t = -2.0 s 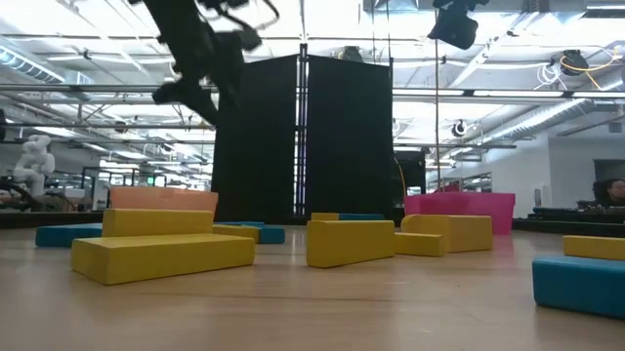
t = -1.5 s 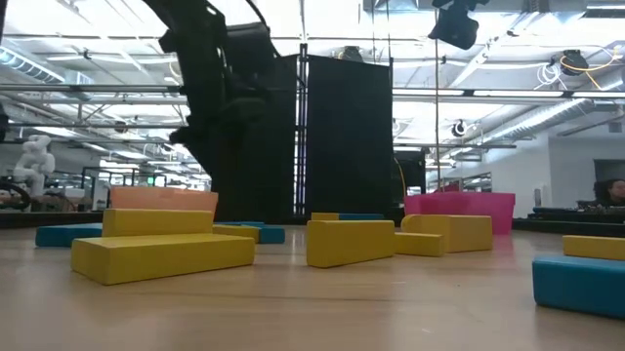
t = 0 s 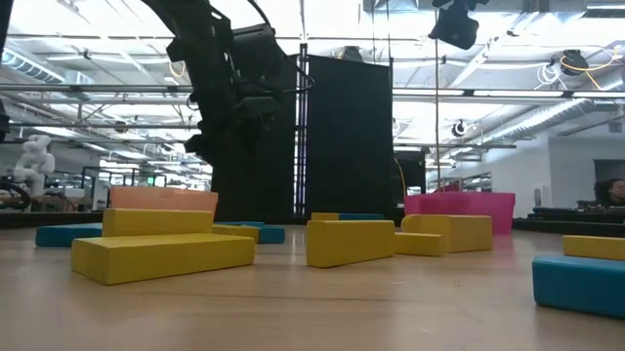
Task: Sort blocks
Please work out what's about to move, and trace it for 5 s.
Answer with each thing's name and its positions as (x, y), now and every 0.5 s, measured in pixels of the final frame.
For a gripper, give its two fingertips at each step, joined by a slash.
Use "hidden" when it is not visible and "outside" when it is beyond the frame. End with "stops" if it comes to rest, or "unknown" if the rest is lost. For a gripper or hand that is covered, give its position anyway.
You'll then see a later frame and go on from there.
blue block: (230, 228) (230, 228) (230, 228) (230, 228) (229, 228) (227, 228) (232, 209) (252, 170) (271, 101) (272, 25) hidden
robot's left gripper: (236, 189)/(252, 182) (227, 213)/(246, 210) (229, 223)/(248, 220) (225, 233)/(243, 233) (220, 240)/(238, 241) (219, 240)/(229, 241) (228, 214)/(238, 214) (256, 178)/(265, 175) (284, 104)/(293, 97) (267, 14)/(275, 2) outside

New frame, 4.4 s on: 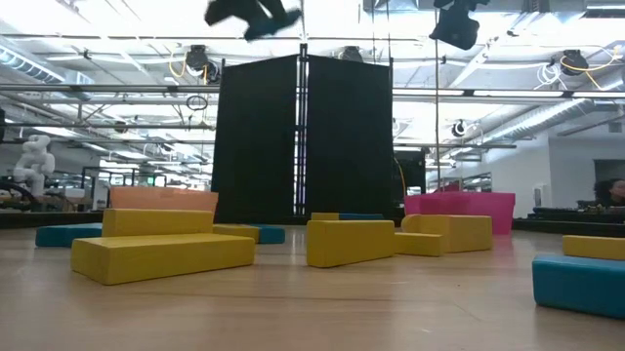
robot's left gripper: (274, 29)/(282, 17) outside outside outside outside outside outside outside outside outside outside

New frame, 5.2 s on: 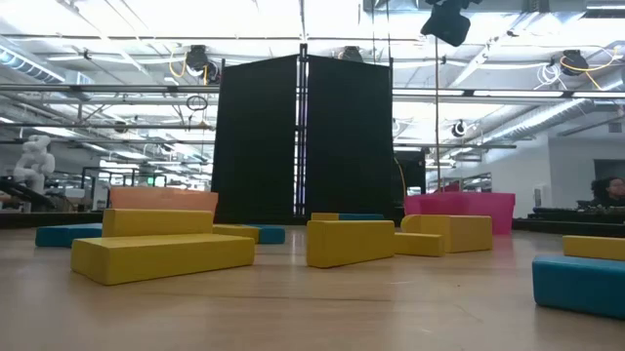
robot's left gripper: outside (122, 71)/(149, 57) (262, 72)/(275, 55) (300, 96)/(305, 85) (349, 90)/(348, 86) (366, 123)/(357, 127) (370, 172)/(356, 180) (373, 172)/(357, 183) (376, 158)/(374, 169) (367, 164)/(361, 177) (366, 174)/(351, 186)

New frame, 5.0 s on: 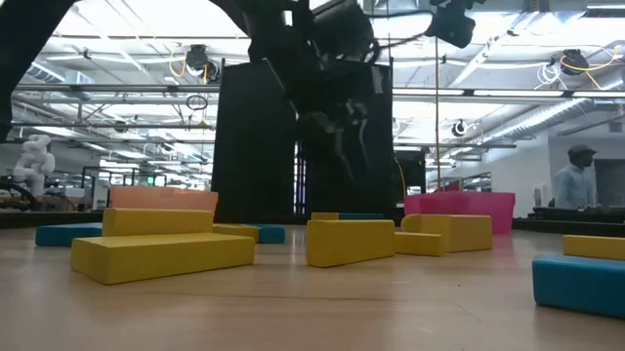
blue block: (360, 221) (360, 221) (361, 221) (362, 221) (365, 222) (369, 171) (317, 43) hidden hidden hidden hidden
yellow block: (325, 220) (325, 220) (326, 220) (326, 219) (269, 219) stops
robot's left gripper: (366, 174)/(351, 186) (374, 151)/(349, 161) (375, 194)/(347, 206) (382, 213)/(354, 226) (365, 228)/(346, 235) (369, 169)/(362, 171) (314, 52)/(312, 44) outside outside outside outside
robot's right gripper: (430, 6)/(426, 34) (430, 6)/(426, 33) (431, 6)/(426, 34) (431, 6)/(427, 34) (431, 6)/(426, 34) (431, 6)/(427, 34) (430, 5)/(425, 33) outside/(414, 26) outside/(410, 23) stops

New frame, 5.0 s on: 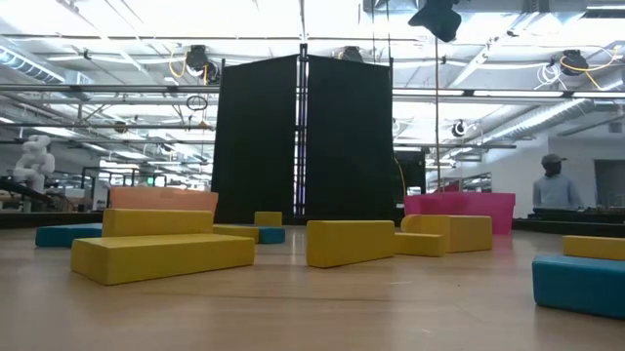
robot's left gripper: outside outside outside outside (93, 41)/(112, 2) (173, 110)/(207, 85) (168, 180)/(208, 164) (154, 205)/(188, 200) (138, 236)/(171, 237) (149, 239)/(164, 240) (209, 149)/(221, 146)

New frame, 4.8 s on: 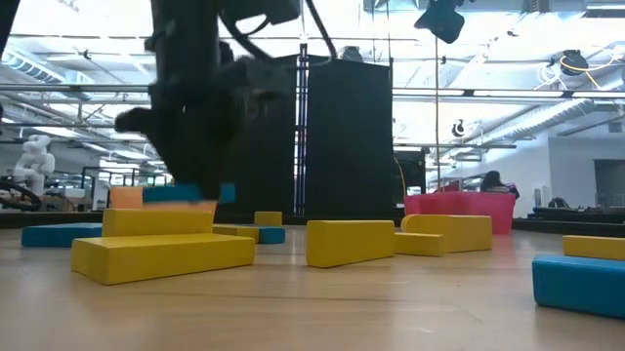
robot's left gripper: (196, 198)/(211, 196) (148, 76)/(153, 69) outside outside outside outside outside (91, 72)/(123, 62) (102, 134)/(132, 134) (59, 174)/(91, 177) (58, 205)/(92, 207)

